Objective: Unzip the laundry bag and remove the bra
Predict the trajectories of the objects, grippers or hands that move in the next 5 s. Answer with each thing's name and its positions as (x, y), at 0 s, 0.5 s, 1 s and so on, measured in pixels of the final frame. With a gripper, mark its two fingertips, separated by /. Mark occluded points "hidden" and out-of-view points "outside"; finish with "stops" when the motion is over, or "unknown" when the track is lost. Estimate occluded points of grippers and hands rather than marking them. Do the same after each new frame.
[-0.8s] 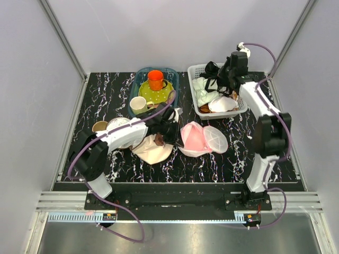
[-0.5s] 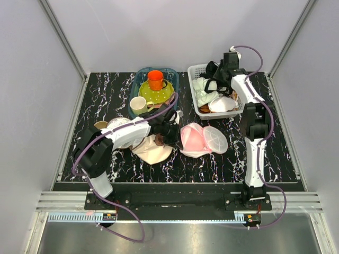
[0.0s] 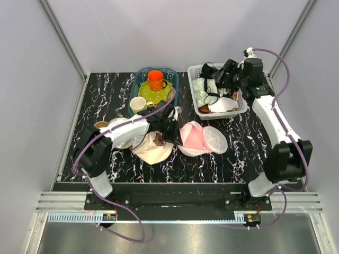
pink bra: (193, 138) (194, 138) (193, 138) (193, 138) (191, 135) (191, 132) (192, 127) (188, 129) (195, 108) (205, 89) (207, 91)
white mesh laundry bag with pink trim: (203, 140) (203, 140) (203, 140) (203, 140) (199, 139) (199, 139) (199, 134) (192, 136) (197, 139) (201, 144) (199, 148)
robot's left gripper: (182, 144)/(182, 144) (182, 143)/(182, 143) (181, 145)/(181, 145) (179, 144)/(179, 144) (177, 140)/(177, 140) (176, 142)/(176, 142) (178, 142)/(178, 142) (181, 144)/(181, 144) (181, 145)/(181, 145) (179, 148)/(179, 148) (176, 147)/(176, 147)
robot's right gripper: (213, 77)/(224, 82) (196, 124)/(202, 126) (190, 137)/(195, 138) (186, 139)/(193, 140) (193, 136)/(193, 136) (192, 128)/(192, 128) (194, 116)/(194, 116) (185, 116)/(185, 116) (194, 96)/(194, 96) (216, 67)/(216, 67) (211, 80)/(211, 80)

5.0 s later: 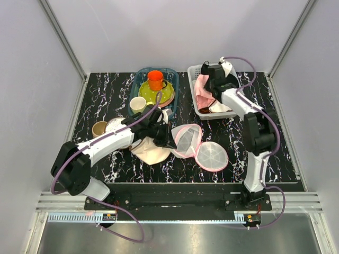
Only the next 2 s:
pink bra: (207, 92) (210, 93) (215, 91) stops
robot's left gripper: (176, 147)/(176, 147) (176, 148)/(176, 148) (176, 149)/(176, 149) (169, 146)/(172, 146) (143, 120)/(159, 120)
robot's right gripper: (210, 85)/(210, 85) (216, 91)/(216, 91) (213, 72)/(222, 77) (228, 92)/(244, 100) (235, 129)/(251, 138)

